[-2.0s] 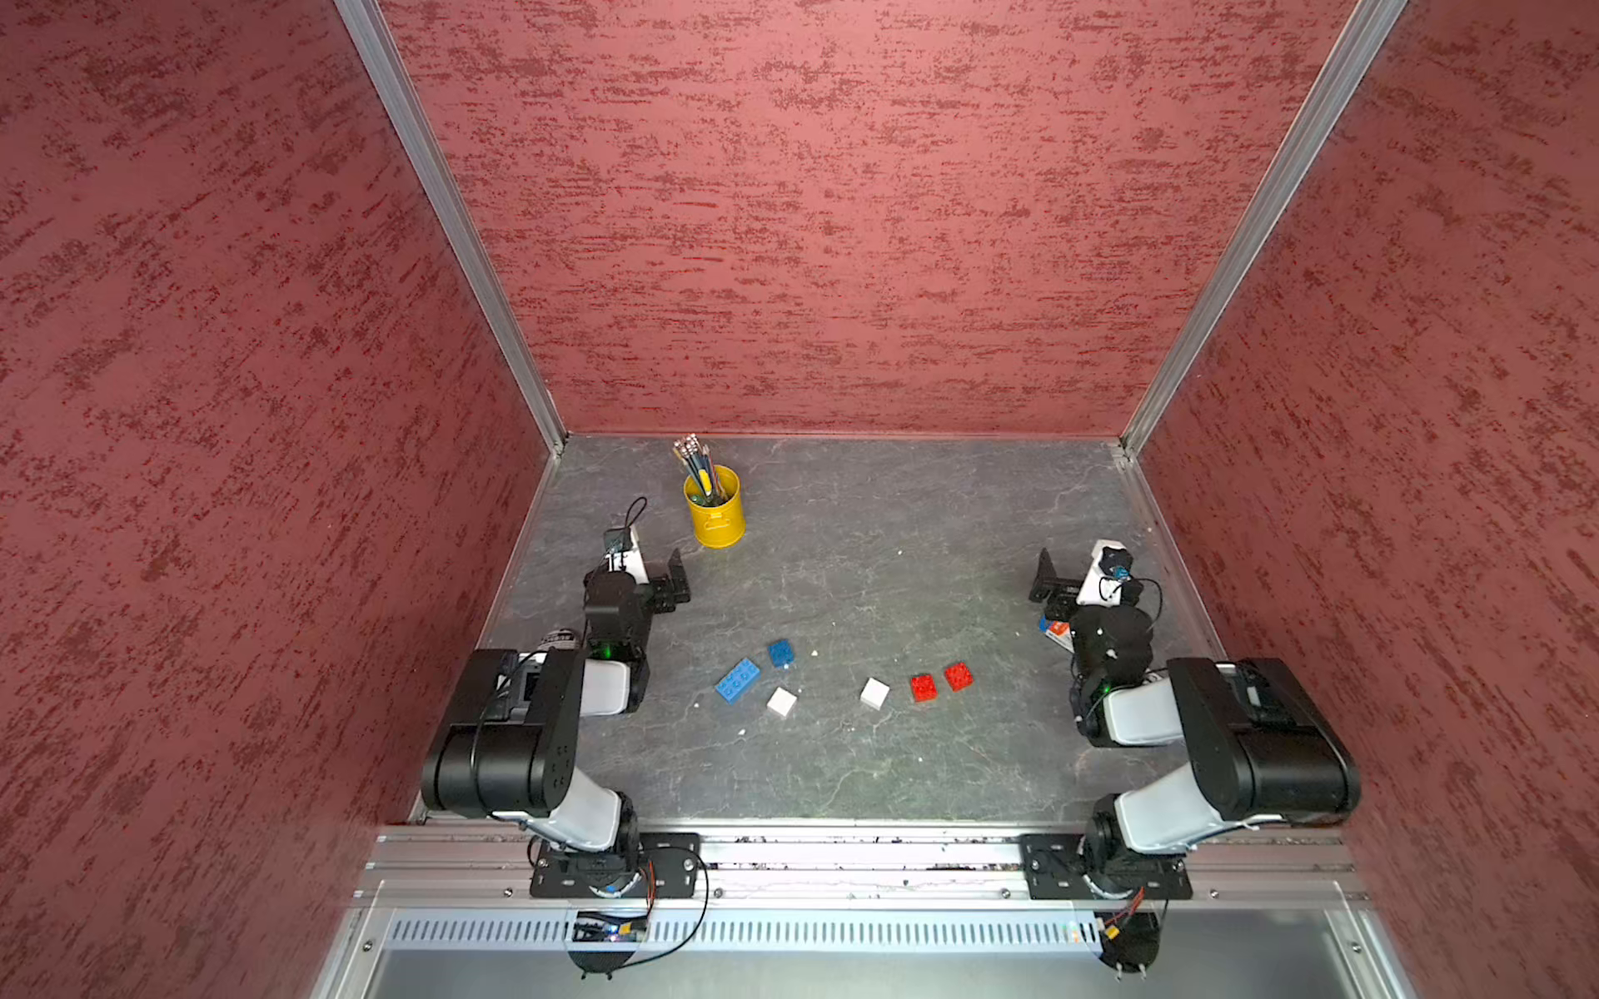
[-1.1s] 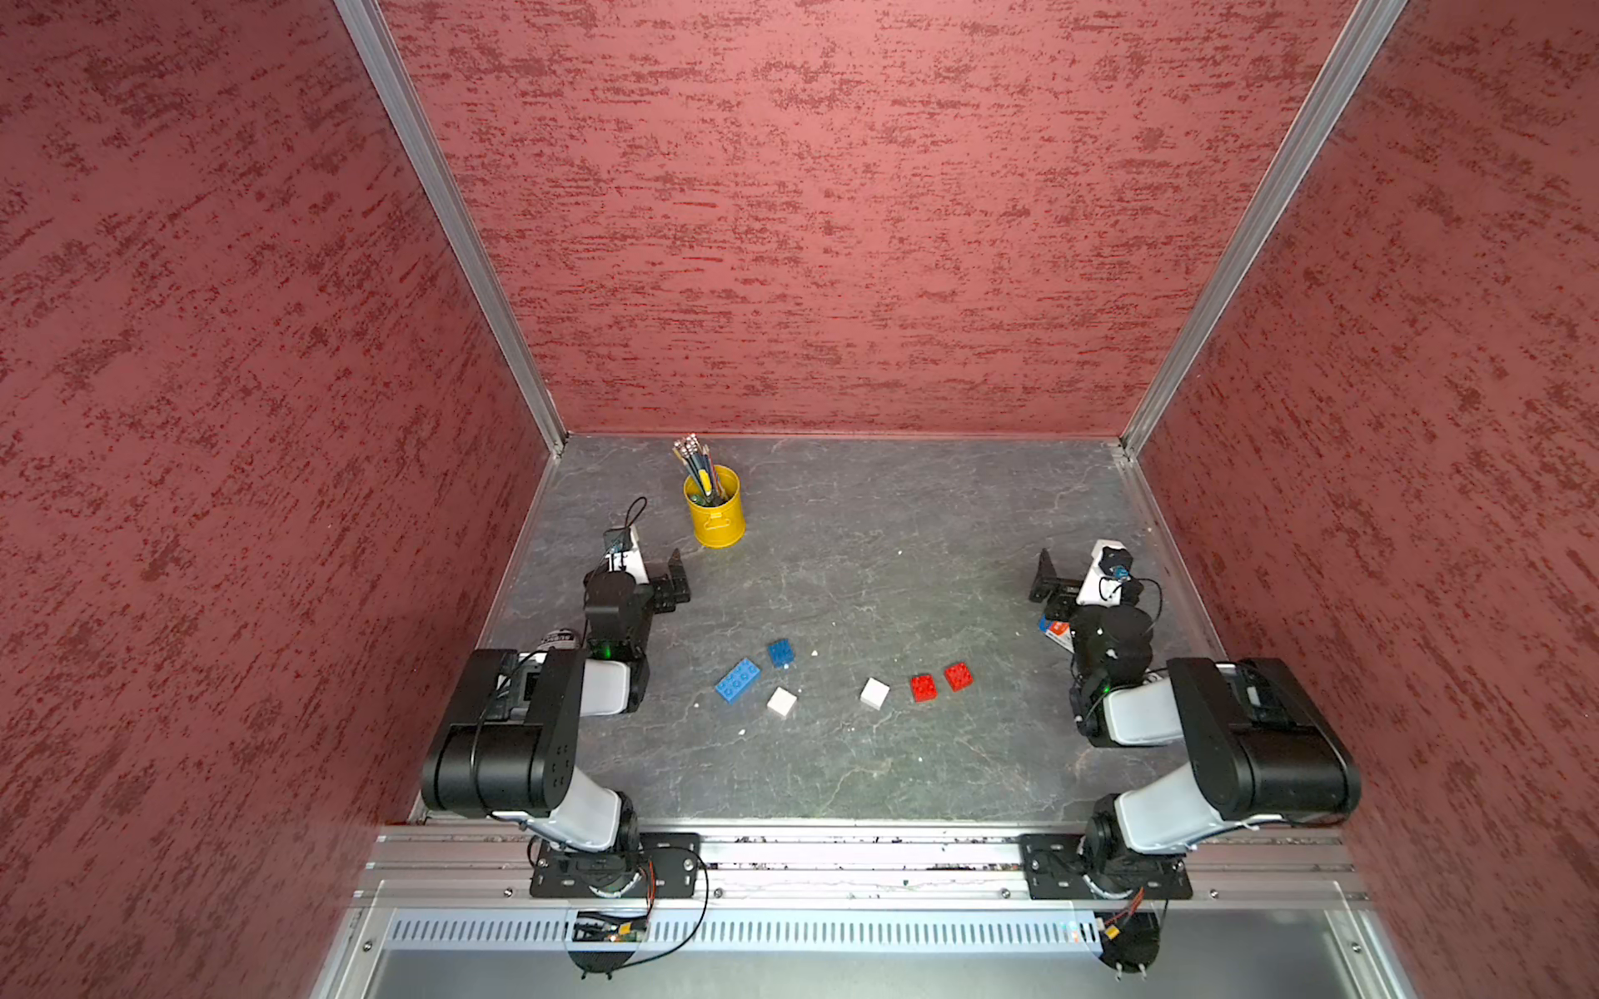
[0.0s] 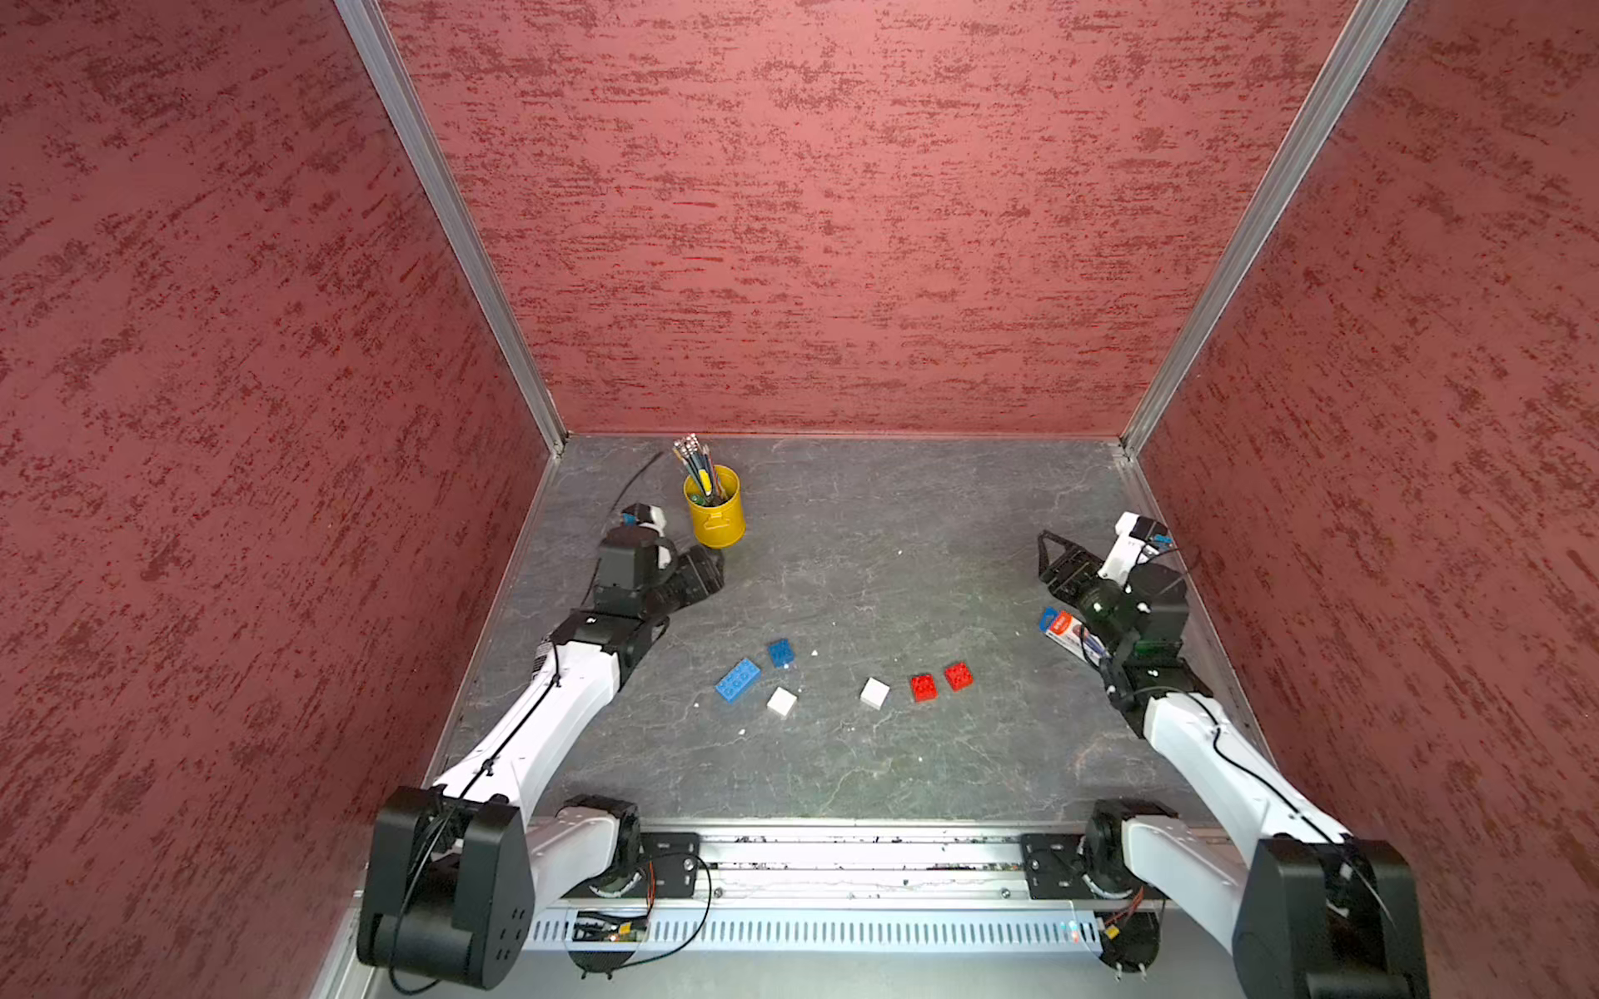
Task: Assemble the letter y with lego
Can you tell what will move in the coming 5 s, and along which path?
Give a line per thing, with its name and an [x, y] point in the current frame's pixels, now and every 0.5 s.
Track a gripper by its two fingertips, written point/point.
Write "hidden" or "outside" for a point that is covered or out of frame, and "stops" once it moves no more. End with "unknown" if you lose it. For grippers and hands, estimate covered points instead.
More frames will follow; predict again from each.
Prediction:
robot's left gripper: [682, 572]/[721, 556] [780, 637]/[812, 633] [780, 669]/[813, 665] [775, 671]/[809, 668] [766, 682]/[800, 679] [762, 687]/[796, 685] [763, 686]/[797, 684] [781, 675]/[814, 673] [787, 675]/[819, 672] [787, 672]/[820, 670] [773, 673]/[803, 667]
robot's right gripper: [1041, 533]/[1068, 549] [976, 615]/[998, 624] [901, 661]/[929, 663] [864, 704]/[897, 703] [849, 688]/[872, 687] [857, 669]/[876, 666] [859, 657]/[891, 652] [901, 674]/[936, 670] [909, 679]/[936, 677] [910, 674]/[929, 672] [879, 651]/[897, 650]

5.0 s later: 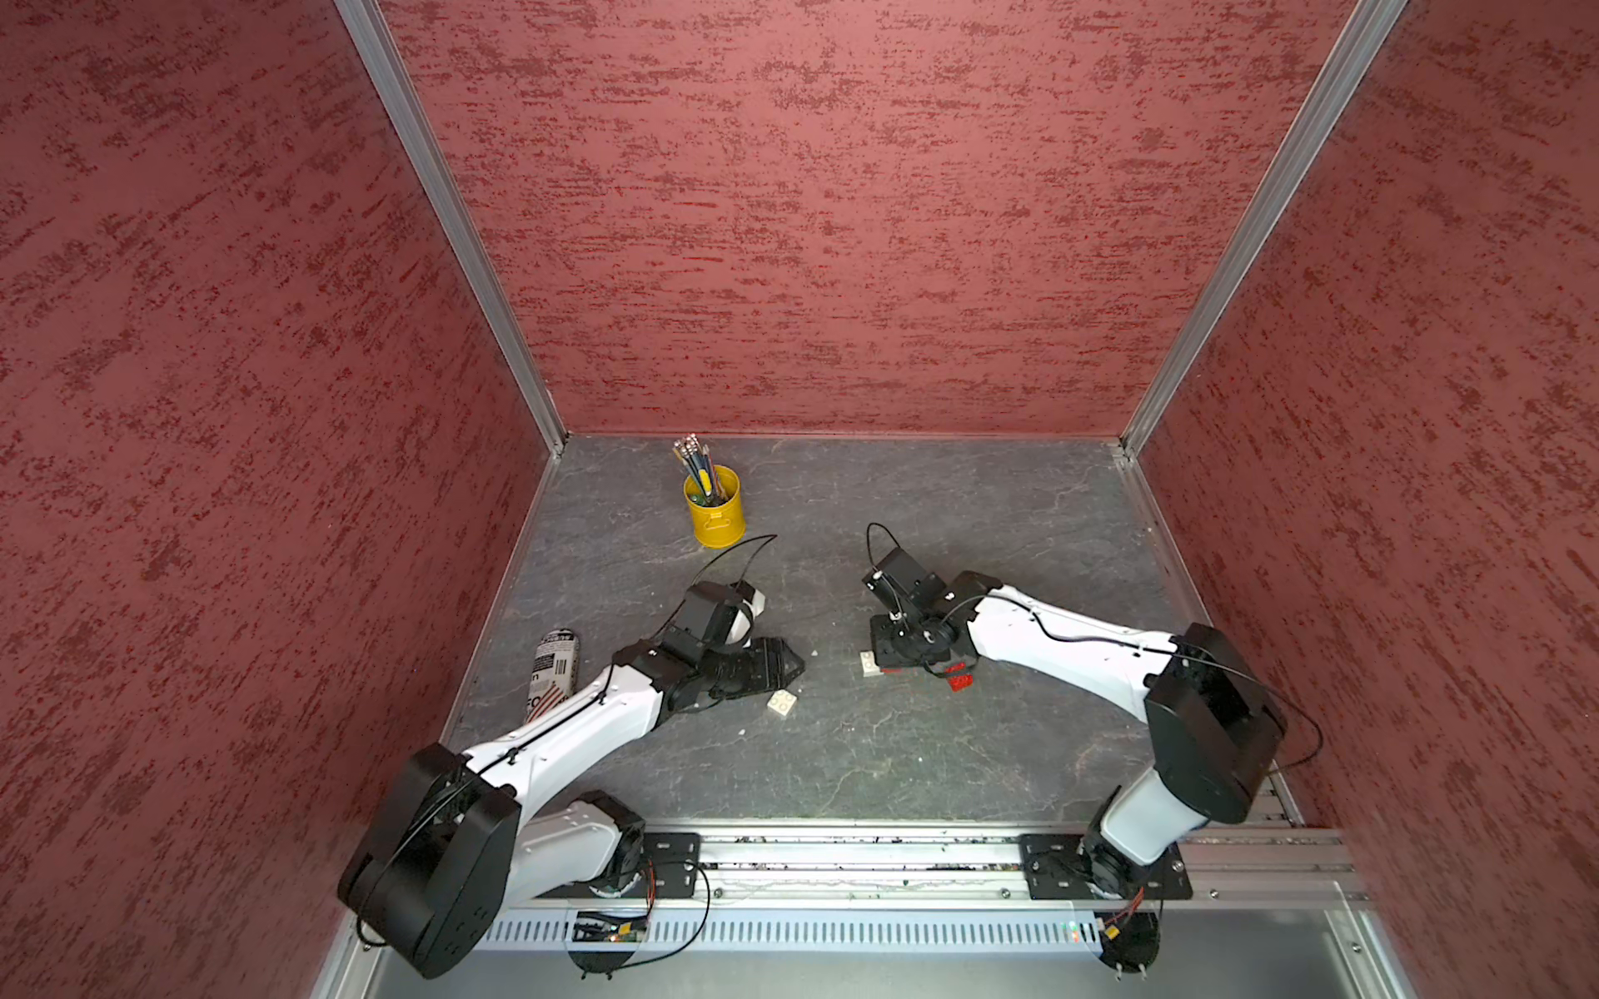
red lego brick: hidden [879, 672] [879, 671] [879, 669] [879, 670] [875, 673] [872, 674] [872, 674] [876, 669] [897, 644] [904, 624]
robot's right gripper: [879, 651]/[898, 650] [869, 661]/[887, 659] [865, 661]/[884, 659] [869, 661]/[888, 659] [866, 663]/[885, 661] [864, 664]/[883, 664] [861, 665]/[880, 665] [861, 667]/[880, 666] [861, 662]/[880, 660] [885, 631]/[903, 629] [891, 618]/[913, 613]

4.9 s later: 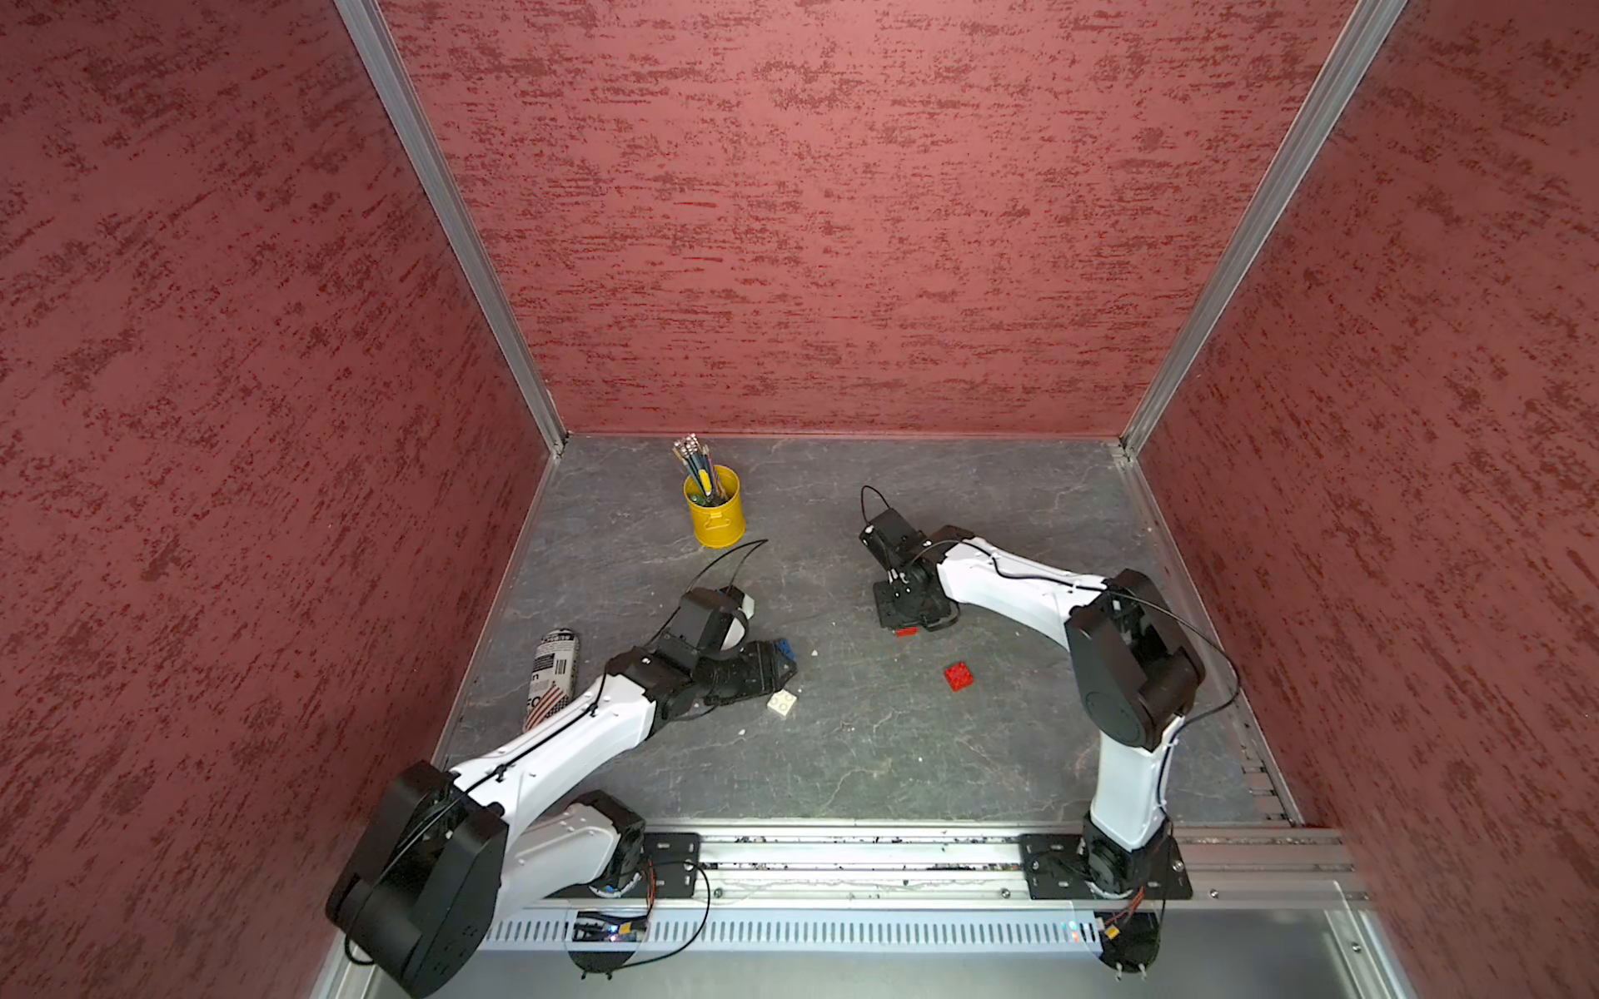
long light blue lego brick: hidden hidden hidden [737, 679] hidden hidden hidden [777, 637] [788, 649] [803, 666] [808, 668]
small dark blue lego brick: [780, 652] [780, 652] [780, 652] [780, 652] [798, 651] [817, 649] stops
robot's left gripper: [763, 677]/[794, 669] [751, 674]/[784, 663] [725, 701]/[763, 679] [715, 693]/[756, 668] [738, 669]/[770, 655] [780, 660]/[808, 655] [784, 659]/[818, 655] [753, 615]/[787, 604] [771, 623]/[803, 615] [787, 651]/[819, 641] [787, 664]/[819, 652]
robot's right gripper: [893, 617]/[912, 614] [889, 611]/[918, 606] [889, 605]/[922, 602] [892, 615]/[924, 613] [894, 624]/[926, 623] [895, 628]/[927, 628] [894, 628]/[925, 628] [884, 631]/[915, 630] [879, 634]/[910, 633] [857, 642]/[886, 639] [834, 632]/[862, 628]

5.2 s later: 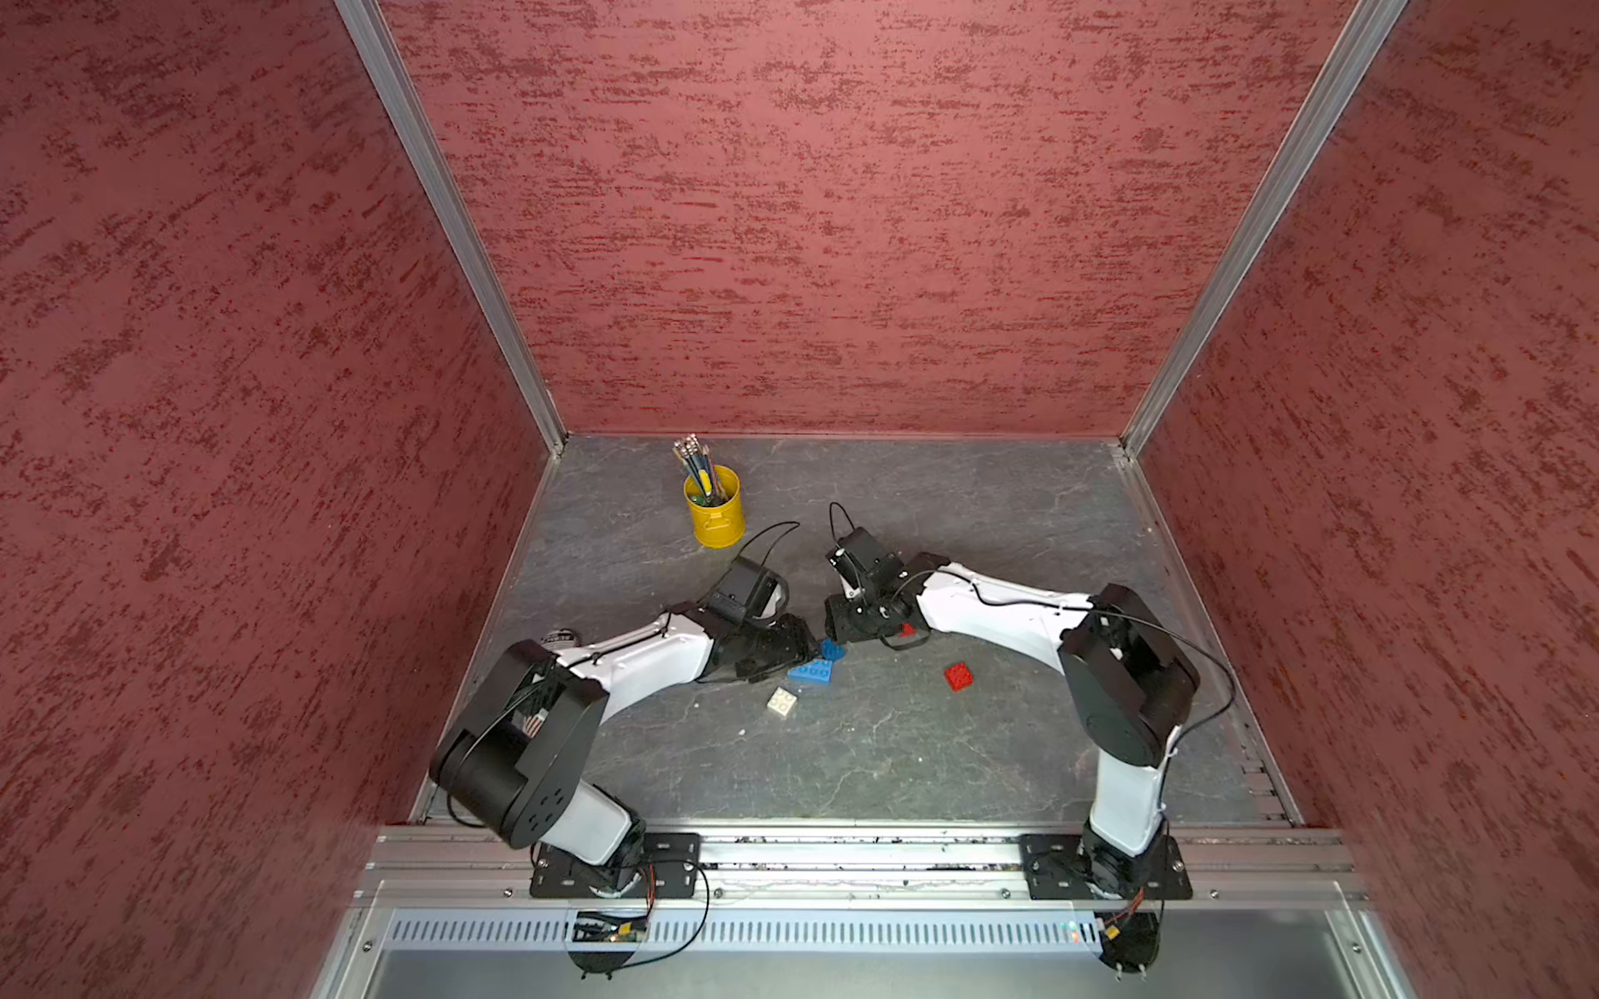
robot's left gripper: [788, 663]/[819, 651] [748, 669]/[779, 653] [740, 686]/[769, 671] [762, 676]/[787, 665] [781, 679]/[805, 671] [768, 684]/[794, 674] [756, 687]/[782, 676] [756, 687]/[782, 676] [752, 688]/[778, 678] [738, 689]/[765, 679] [736, 689]/[763, 679]
robot's right gripper: [827, 630]/[855, 625] [817, 648]/[846, 640] [824, 646]/[841, 641] [837, 645]/[855, 641] [847, 656]/[865, 653] [841, 659]/[859, 658] stops

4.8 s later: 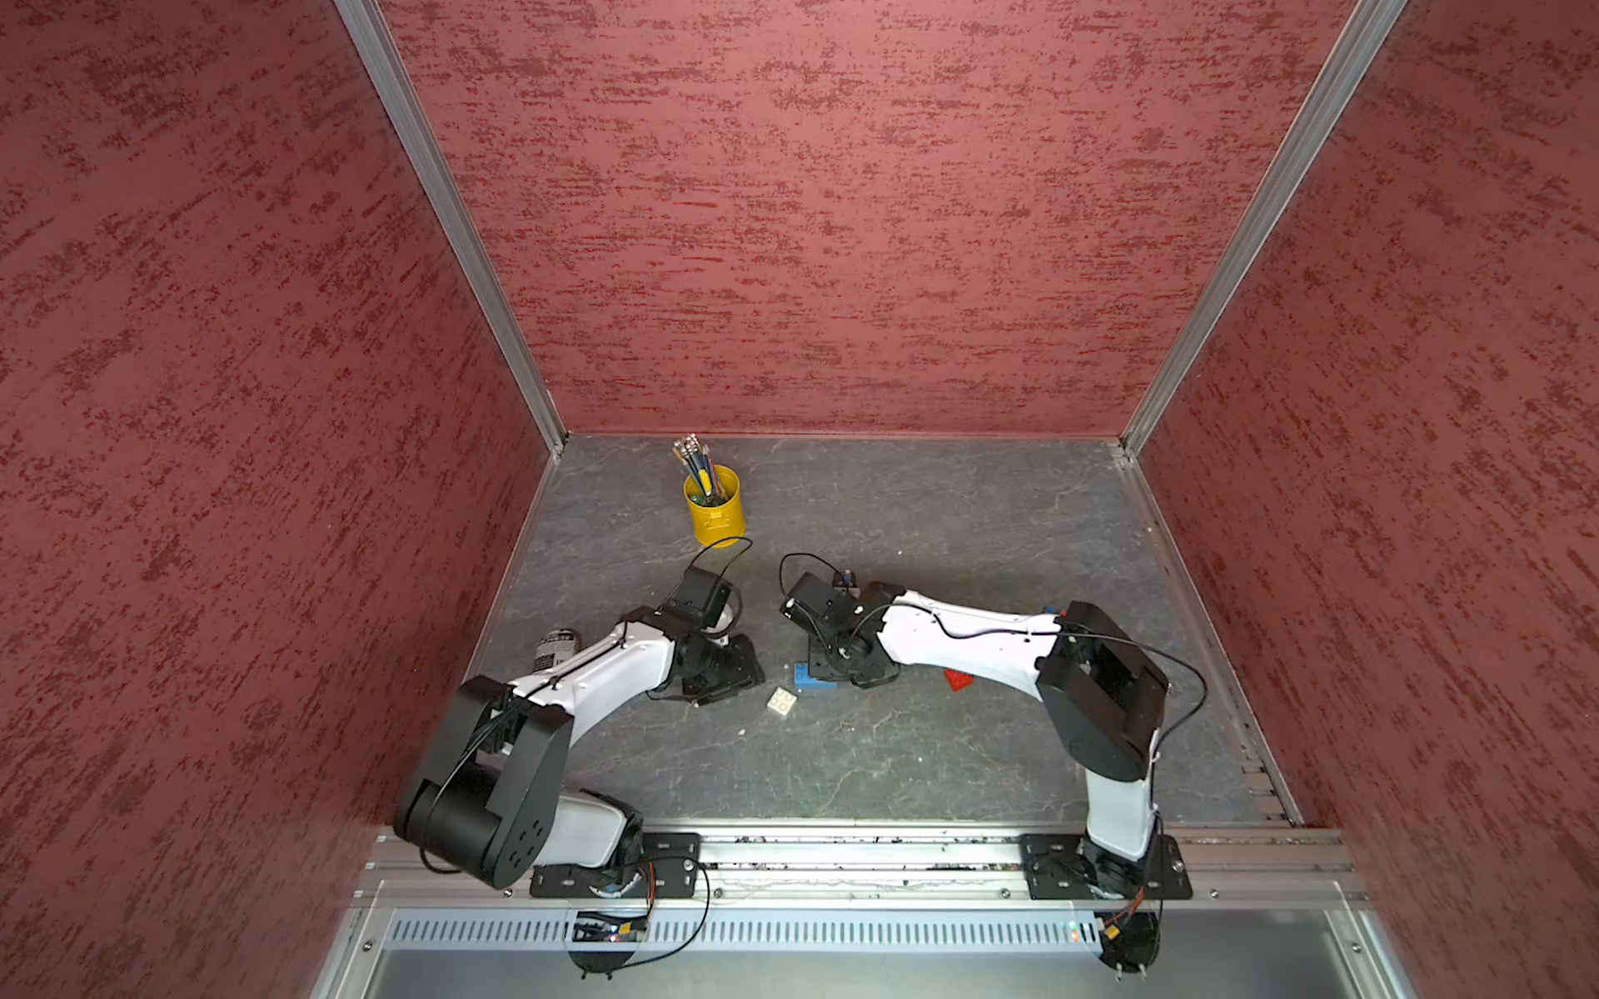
white lego brick: [782, 704] [782, 704] [782, 704] hidden hidden [792, 699] [792, 699] [793, 697] [803, 666] [813, 652] [818, 658]
robot's left gripper: [736, 689]/[763, 679] [748, 693]/[777, 684] [755, 693]/[788, 685] [761, 704]/[796, 700] [781, 704]/[806, 704] [779, 695]/[805, 695] [782, 697]/[805, 697] [785, 696]/[804, 696] [796, 656]/[815, 654] [807, 652]/[826, 651] [811, 660]/[830, 659]
robot's right gripper: [826, 667]/[845, 667] [848, 653]/[867, 654] [853, 647]/[884, 648] [878, 640]/[909, 641] [886, 646]/[916, 646] [885, 649]/[914, 649] [887, 649]/[917, 649] [892, 649]/[921, 649] [879, 668]/[904, 666] stops

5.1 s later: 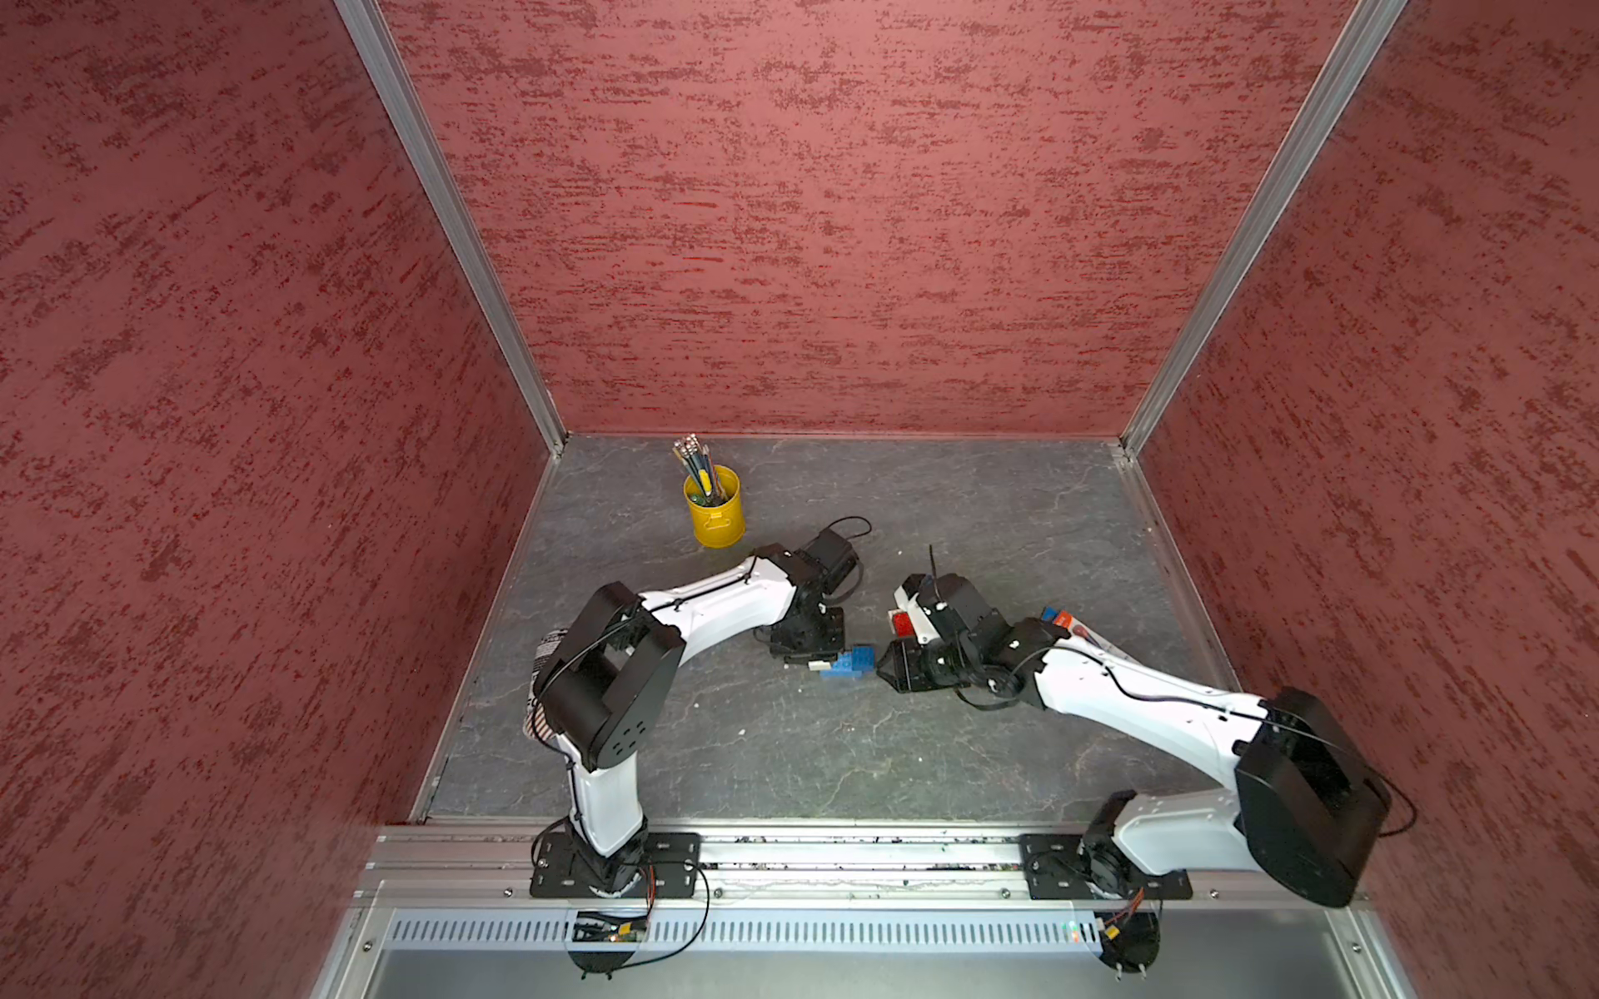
red lego brick: hidden hidden hidden hidden [959, 674] hidden hidden hidden hidden [815, 682] [815, 682]
robot's left gripper: [811, 660]/[830, 658] [811, 659]/[829, 659] [811, 660]/[830, 660] [816, 635]/[834, 635] [808, 628]/[837, 628] [793, 631]/[826, 630] [757, 659]/[790, 655] [722, 672]/[755, 661] [714, 680]/[748, 667] [717, 679]/[750, 666] [732, 678]/[765, 665]
robot's right gripper: [877, 670]/[902, 667] [878, 669]/[903, 666] [882, 668]/[906, 665] [906, 652]/[935, 652] [938, 653]/[975, 657] [942, 671]/[971, 672] [900, 672]/[918, 668] [819, 680]/[834, 671] [800, 681]/[815, 670] [797, 678]/[822, 661] [814, 613]/[851, 593]

